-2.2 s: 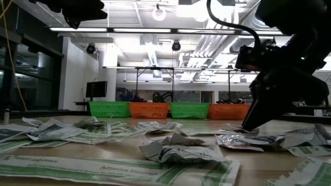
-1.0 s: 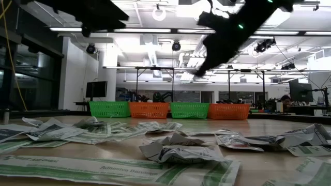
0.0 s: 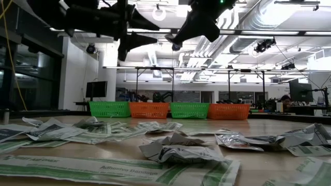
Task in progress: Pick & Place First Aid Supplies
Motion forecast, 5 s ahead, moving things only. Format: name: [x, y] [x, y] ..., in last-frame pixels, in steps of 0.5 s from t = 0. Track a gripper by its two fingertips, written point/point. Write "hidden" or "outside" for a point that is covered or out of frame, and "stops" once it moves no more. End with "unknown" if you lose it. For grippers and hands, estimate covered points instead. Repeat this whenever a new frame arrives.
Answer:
small white packet: [172, 39] [178, 44] [179, 43] [177, 40] [175, 44] [174, 47] [169, 52] [152, 68] [147, 78] [150, 89] [153, 98]
robot's left gripper: [158, 39]/[160, 28] [173, 41]/[176, 29] [173, 43]/[176, 33] [173, 43]/[176, 32] [173, 43]/[176, 35] [174, 41]/[174, 40] [168, 56]/[168, 56] [151, 70]/[151, 70] [143, 75]/[143, 75] [146, 90]/[146, 90] [150, 101]/[150, 101]
robot's right gripper: [176, 43]/[176, 43] [178, 45]/[178, 45] [182, 43]/[182, 43] [176, 38]/[176, 38] [174, 37]/[174, 37] [174, 37]/[174, 37] [185, 29]/[189, 30] [194, 42]/[200, 44] [199, 49]/[204, 51] [200, 48]/[204, 50] [202, 51]/[205, 53]

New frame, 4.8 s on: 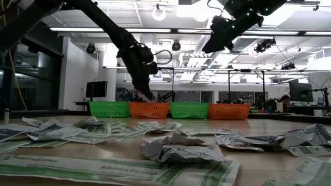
green and white wrapped bandage: [208, 133] [208, 133] [208, 133] [208, 133] [208, 133] [208, 133] [207, 133] [203, 133] [205, 132] [213, 103] [220, 65]
robot's left gripper: [150, 99]/[150, 99] [150, 101]/[151, 100] [156, 74]/[157, 73] [150, 49]/[151, 48] [115, 36]/[115, 34] [108, 35]/[105, 32] [104, 33]/[101, 30] stops
robot's right gripper: [202, 51]/[205, 53] [203, 52]/[205, 54] [205, 56]/[208, 58] [205, 55]/[206, 59] [209, 52]/[209, 58] [218, 57]/[215, 63] [224, 111]/[215, 112] [236, 153]/[225, 147] [232, 149]/[231, 149] [229, 91]/[229, 91] [234, 60]/[234, 60]

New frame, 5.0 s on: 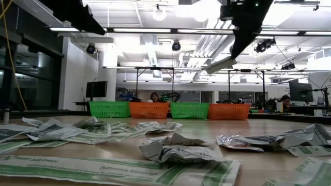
green and white wrapped bandage: [220, 65] [229, 73] [228, 91] [228, 105] hidden hidden hidden hidden hidden hidden hidden
robot's left gripper: [105, 33]/[102, 29] [106, 34]/[105, 31] [106, 34]/[106, 31] [106, 34]/[106, 31] [106, 35]/[105, 32] [104, 36]/[102, 33] [102, 38]/[99, 36] [101, 38]/[98, 35] [101, 38]/[98, 35] stops
robot's right gripper: [234, 60]/[234, 60] [239, 68]/[239, 68] [232, 93]/[232, 93] [233, 101]/[234, 101] [231, 97]/[235, 96] [236, 65]/[238, 68] [275, 46]/[275, 54] outside outside outside outside

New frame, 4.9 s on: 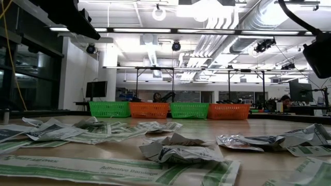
grey-white wipe packet: hidden hidden hidden hidden [322, 82] [271, 66] [212, 47] [200, 43] [199, 39] [183, 41] [167, 42]
robot's left gripper: [99, 37]/[96, 34] [97, 40]/[94, 37] [97, 40]/[94, 37] [97, 40]/[94, 37] [97, 40]/[93, 36] [105, 33]/[102, 29] [129, 32]/[129, 29] [140, 35]/[143, 32] [159, 44]/[164, 41] [165, 43]/[169, 39] [164, 42]/[168, 38]
robot's right gripper: outside outside outside outside outside [271, 61]/[271, 61] [215, 54]/[215, 54] [200, 52]/[200, 52] [198, 44]/[198, 44] [180, 44]/[180, 44] [169, 45]/[169, 45]

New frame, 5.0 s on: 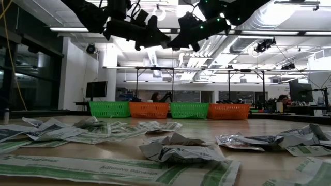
grey-white wipe packet: [167, 42] [165, 40] [165, 40] [164, 42] [155, 65] [144, 93] [147, 96] hidden hidden hidden hidden
robot's left gripper: [164, 42]/[168, 38] [163, 46]/[168, 42] [165, 44]/[165, 44] [164, 45]/[164, 45] [150, 76]/[151, 75] [145, 95]/[145, 95] [148, 97]/[148, 97] [147, 98]/[149, 95] [148, 85]/[149, 82] [144, 68]/[145, 65] [147, 67]/[148, 65]
robot's right gripper: [169, 45]/[169, 45] [168, 43]/[168, 43] [167, 42]/[167, 42] [170, 41]/[171, 44] [188, 43]/[190, 49] [193, 53]/[198, 58] [195, 54]/[200, 59] [195, 56]/[201, 60] [194, 55]/[199, 59] [195, 55]/[198, 61] [195, 55]/[196, 61]

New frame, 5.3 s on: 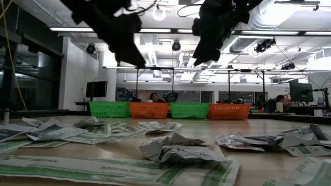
green and white wrapped bandage: [165, 128] [165, 128] [165, 128] [165, 128] [165, 128] [165, 128] [166, 128] [166, 128] [167, 126] [169, 125] [172, 118]
robot's left gripper: [144, 66]/[144, 63] [109, 52]/[108, 47] [99, 52]/[96, 47] [105, 54]/[102, 48] [104, 53]/[100, 48] stops
robot's right gripper: [193, 58]/[194, 65] [190, 64]/[194, 72] [189, 75]/[193, 88] [176, 102]/[181, 111] [174, 114]/[178, 121] [175, 122]/[179, 130] [176, 121]/[180, 132] [176, 126]/[180, 132] [179, 132]/[182, 134] [180, 130]/[180, 130] [186, 103]/[186, 103]

